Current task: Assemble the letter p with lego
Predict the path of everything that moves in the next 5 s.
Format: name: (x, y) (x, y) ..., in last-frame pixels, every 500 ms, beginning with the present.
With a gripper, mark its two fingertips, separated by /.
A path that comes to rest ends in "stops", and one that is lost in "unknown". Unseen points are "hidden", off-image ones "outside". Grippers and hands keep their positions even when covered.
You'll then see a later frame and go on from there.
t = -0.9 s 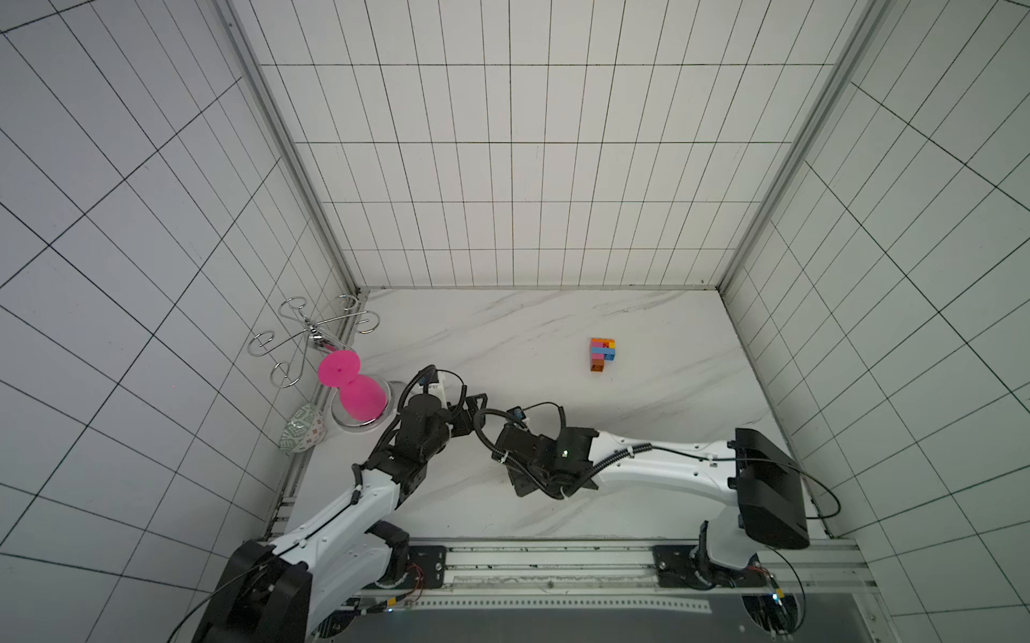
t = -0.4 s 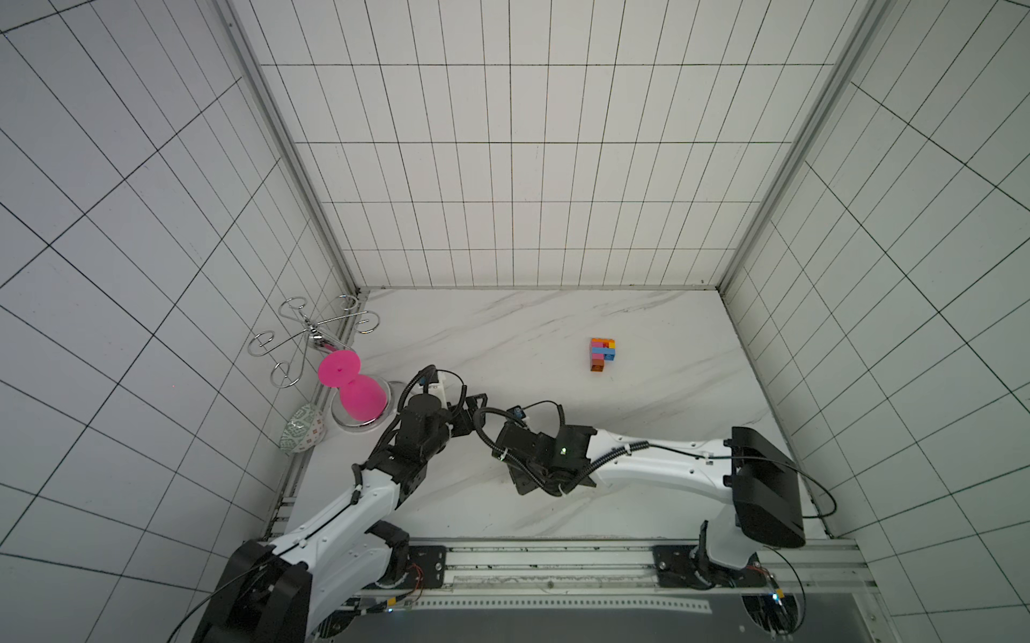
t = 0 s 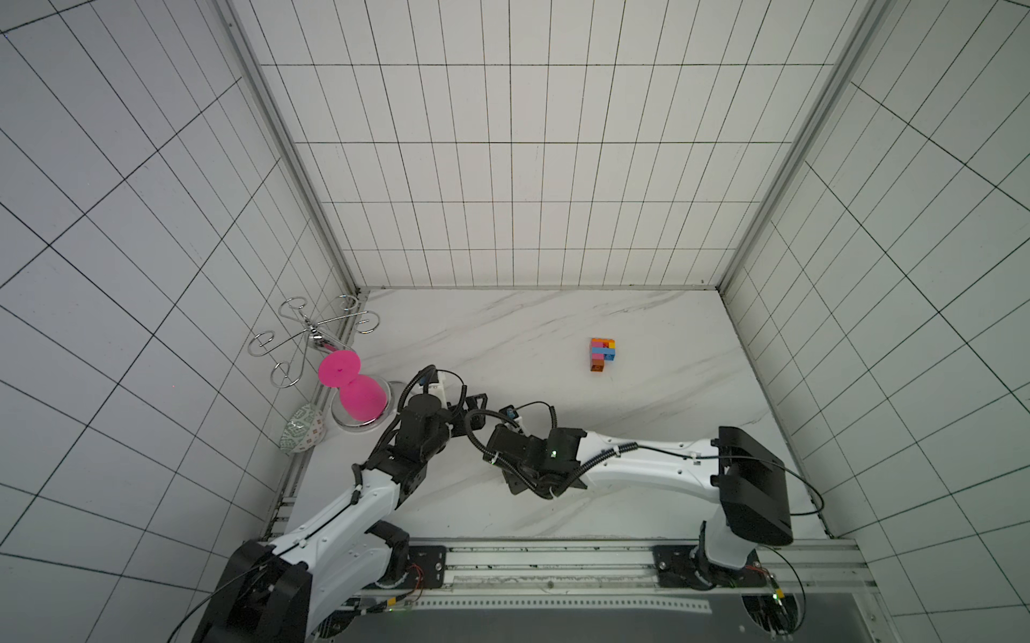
robot's right gripper: (517, 473)/(530, 466) (523, 468)/(536, 462) (526, 470)/(539, 463) (550, 482)/(569, 471) (550, 484)/(569, 472) (546, 476)/(562, 465) (549, 481)/(561, 472) (549, 481)/(570, 467) (540, 446)/(579, 429) (537, 478)/(573, 455) (542, 485)/(569, 466)

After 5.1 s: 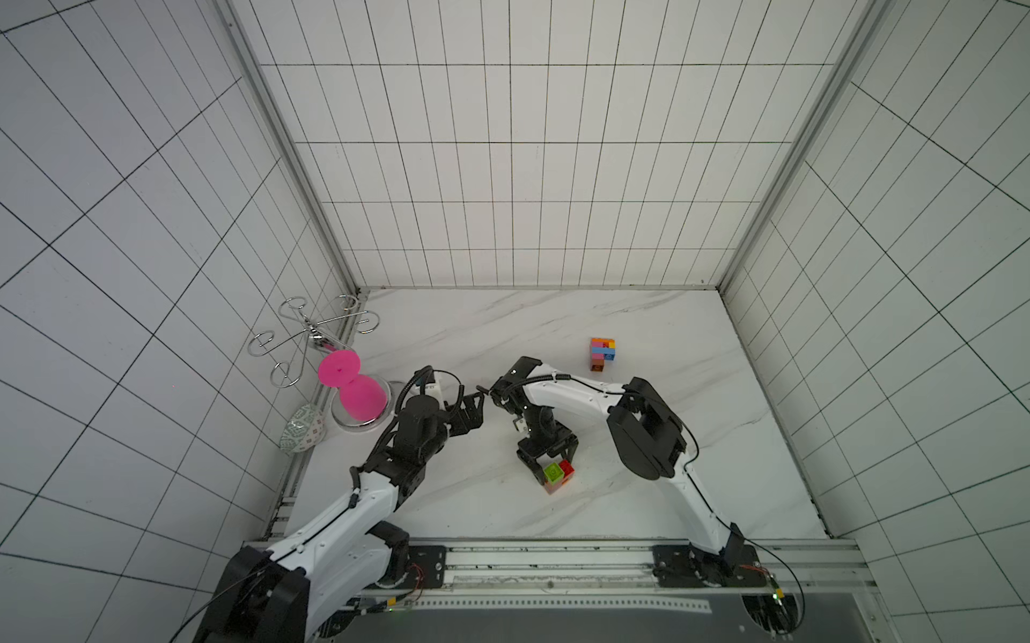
red, orange and green lego assembly: (557, 474) (559, 448) (558, 419) (551, 384) (549, 375) stops
robot's left gripper: (449, 403)/(482, 395) (449, 403)/(482, 395) (448, 403)/(481, 395) (448, 403)/(481, 396) (448, 403)/(481, 395) (450, 398)/(483, 394) (434, 393)/(472, 396) (373, 390)/(416, 379) (396, 370)/(434, 367) (407, 362)/(444, 363) (407, 363)/(444, 364)
robot's right gripper: (543, 485)/(569, 466) (547, 478)/(570, 461) (545, 419)/(569, 408) (539, 377)/(562, 372) (537, 370)/(563, 366) (538, 359)/(574, 355) (615, 371)/(659, 363) (681, 382)/(726, 392) (674, 382)/(714, 392) (661, 366)/(700, 371) (659, 369)/(698, 374)

